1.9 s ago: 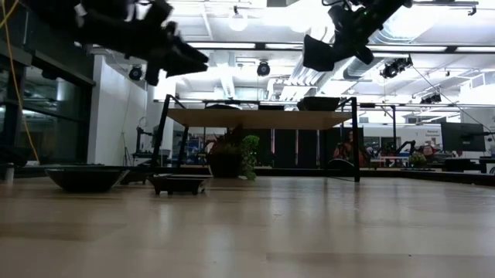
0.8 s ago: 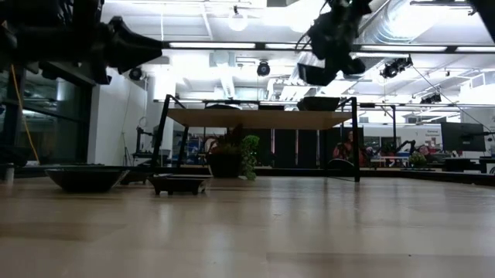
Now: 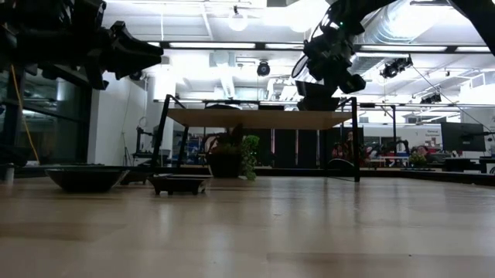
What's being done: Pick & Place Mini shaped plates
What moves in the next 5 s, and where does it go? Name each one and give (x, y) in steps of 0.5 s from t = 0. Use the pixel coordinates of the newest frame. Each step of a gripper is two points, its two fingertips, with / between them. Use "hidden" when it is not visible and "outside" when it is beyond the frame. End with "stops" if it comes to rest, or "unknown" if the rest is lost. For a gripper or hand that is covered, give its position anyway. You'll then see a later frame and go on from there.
black deep square dish: (316, 90) (318, 101) stops
robot's left gripper: (162, 50)/(160, 58) (162, 51)/(160, 58) (162, 51)/(160, 58) (162, 52)/(160, 58) (162, 70)/(159, 75) (151, 84)/(141, 86) (128, 92)/(111, 93) (88, 123)/(57, 122) (62, 168)/(21, 174) (80, 164)/(45, 173) (80, 164)/(46, 172)
robot's right gripper: (330, 94)/(330, 94) (332, 97)/(334, 98) (332, 95)/(335, 98) (342, 80)/(345, 82) (346, 44)/(348, 46) (335, 46)/(336, 48) (336, 60)/(337, 62) (336, 71)/(337, 73) stops

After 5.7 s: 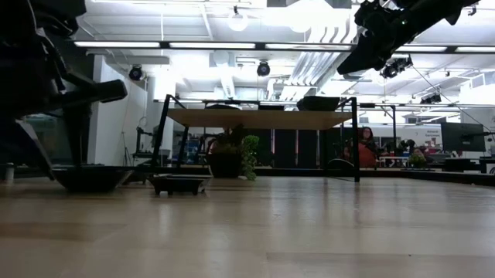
black oval dish: (90, 180) (102, 179) (118, 162) (145, 134) (176, 115) (205, 72) (214, 53) (216, 68) (215, 83) (218, 89) (219, 93)
robot's left gripper: (80, 170)/(57, 177) (70, 173)/(68, 174) (79, 163)/(79, 163) (108, 123)/(108, 123) (149, 111)/(149, 111) (192, 69)/(192, 69) (204, 50)/(204, 50) (212, 65)/(212, 65) (212, 80)/(212, 80) (218, 84)/(218, 84) (216, 89)/(216, 89)

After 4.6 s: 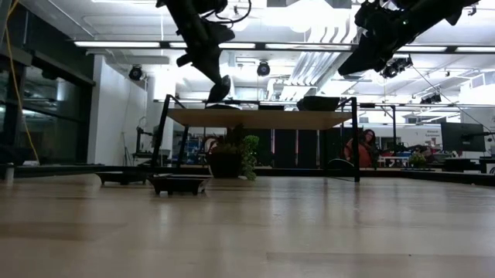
black oval dish: (219, 90) (219, 94) (220, 99) (222, 105) (222, 109) stops
robot's left gripper: (218, 84)/(218, 84) (216, 91)/(216, 91) (218, 93)/(219, 93) (218, 93)/(220, 93) (208, 83)/(210, 83) (159, 82)/(160, 83) (109, 131)/(109, 132) (96, 156)/(98, 156) (105, 173)/(109, 171) (109, 172)/(113, 170) (110, 172)/(114, 170)
robot's right gripper: (337, 72)/(338, 73) (338, 72)/(338, 74) (338, 73)/(338, 75) (341, 76)/(341, 78) (343, 79)/(343, 80) stops

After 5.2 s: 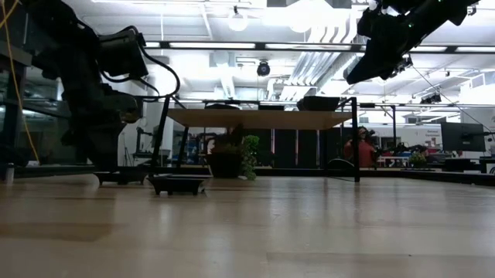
black footed rectangular plate: (121, 178) (122, 175) (131, 171) (146, 158) (172, 141) (207, 114) (216, 100) stops
robot's left gripper: (110, 172)/(114, 170) (113, 171)/(114, 171) (131, 157)/(131, 157) (148, 141)/(148, 141) (170, 127)/(170, 127) (197, 102)/(197, 102) (206, 90)/(206, 90) stops
robot's right gripper: (346, 80)/(346, 82) (346, 80)/(346, 82) (347, 81)/(347, 83) (346, 81)/(347, 83) (330, 79)/(329, 82) (341, 58)/(342, 64) (308, 78)/(306, 73) (236, 124)/(231, 110) (231, 118)/(223, 98) (231, 122)/(225, 108) (229, 114)/(225, 105)

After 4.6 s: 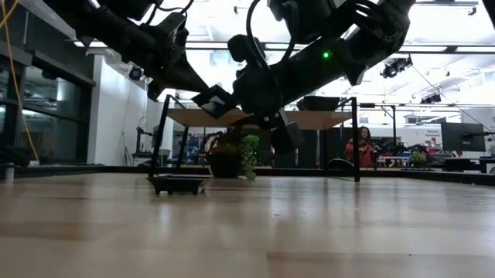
black footed rectangular plate: (215, 102) (215, 102) (215, 102) (215, 103) (223, 98) (248, 74) (261, 51) (260, 43) (263, 64) (266, 86) (268, 97)
robot's left gripper: (206, 89)/(206, 89) (206, 89)/(206, 89) (206, 89)/(206, 89) (206, 88)/(207, 86) (181, 53)/(182, 52) (171, 47)/(170, 47) (175, 37)/(171, 37) (177, 21)/(172, 21) (173, 34)/(167, 34) (169, 44)/(162, 44) (168, 45)/(161, 45)
robot's right gripper: (231, 123)/(225, 108) (229, 112)/(226, 106) (229, 108)/(228, 107) (229, 108)/(229, 108) (234, 108)/(234, 108) (256, 74)/(256, 74) (269, 46)/(269, 46) (270, 43)/(270, 43) (269, 66)/(269, 66) (272, 90)/(272, 90) (275, 95)/(275, 95)

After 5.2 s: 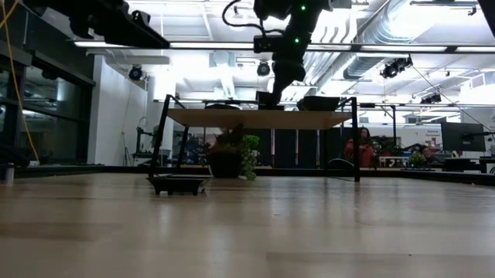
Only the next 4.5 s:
robot's left gripper: (168, 46)/(161, 46) (167, 47)/(160, 47) (167, 47)/(160, 47) (162, 56)/(154, 56) (155, 98)/(144, 96) (138, 120)/(113, 128) (165, 156)/(144, 170) (164, 176)/(143, 189) (169, 177)/(149, 191) (168, 183)/(159, 189)
robot's right gripper: (274, 97)/(274, 97) (275, 99)/(275, 99) (275, 100)/(275, 98) (272, 69)/(272, 68) (300, 63)/(298, 63) (341, 88)/(336, 88) (352, 80)/(345, 80) (348, 74)/(340, 75) stops

